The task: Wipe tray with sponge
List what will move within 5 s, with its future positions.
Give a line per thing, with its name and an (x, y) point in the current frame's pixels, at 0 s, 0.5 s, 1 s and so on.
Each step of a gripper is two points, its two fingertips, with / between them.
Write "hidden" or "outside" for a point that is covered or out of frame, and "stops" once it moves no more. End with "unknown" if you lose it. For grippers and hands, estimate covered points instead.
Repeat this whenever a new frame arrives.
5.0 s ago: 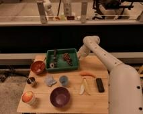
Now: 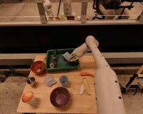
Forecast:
light blue sponge: (67, 57) (67, 56) (66, 56) (66, 55) (65, 55) (65, 55) (64, 58) (64, 59) (64, 59) stops
robot's right gripper: (70, 59)/(70, 58) (69, 59)/(69, 58) (69, 58)/(68, 57) (68, 58)/(68, 57) (67, 57)/(67, 57) (67, 58)/(66, 57) (67, 61)/(67, 60) (67, 61)/(66, 61) (66, 62)/(66, 62) stops

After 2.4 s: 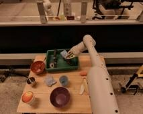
light blue sponge: (65, 54) (64, 58) (64, 58) (64, 59) (63, 60) (63, 59) (63, 59) (61, 60) (61, 61) (63, 61) (63, 60)
robot's right gripper: (67, 57)/(67, 56) (67, 61)/(67, 60) (67, 61)/(67, 61) (66, 62)/(66, 62) (65, 63)/(65, 62) (65, 62)/(65, 62) (66, 62)/(66, 61) (63, 63)/(63, 62) (64, 64)/(63, 63) (66, 63)/(66, 63) (65, 63)/(65, 62)

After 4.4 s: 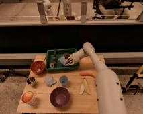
light blue sponge: (63, 61) (64, 60) (60, 60) (59, 60) (62, 60) (66, 59) (65, 59) (61, 61) (59, 61) (64, 60) (67, 59)
robot's right gripper: (66, 63)/(65, 63) (66, 63)/(66, 62) (61, 63)/(61, 62) (61, 63)/(61, 63) (65, 63)/(64, 62) (69, 61)/(68, 61) (68, 62)/(68, 61) (63, 64)/(63, 63) (62, 64)/(62, 63) (67, 62)/(67, 62) (70, 61)/(70, 60)

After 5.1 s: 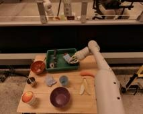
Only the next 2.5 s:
light blue sponge: (68, 59) (64, 60) (62, 61) (61, 61) (66, 61) (69, 60)
robot's right gripper: (70, 61)/(70, 61) (67, 63)/(66, 62) (64, 64)/(63, 63) (64, 64)/(64, 63) (69, 63)/(69, 62) (72, 63)/(72, 62)

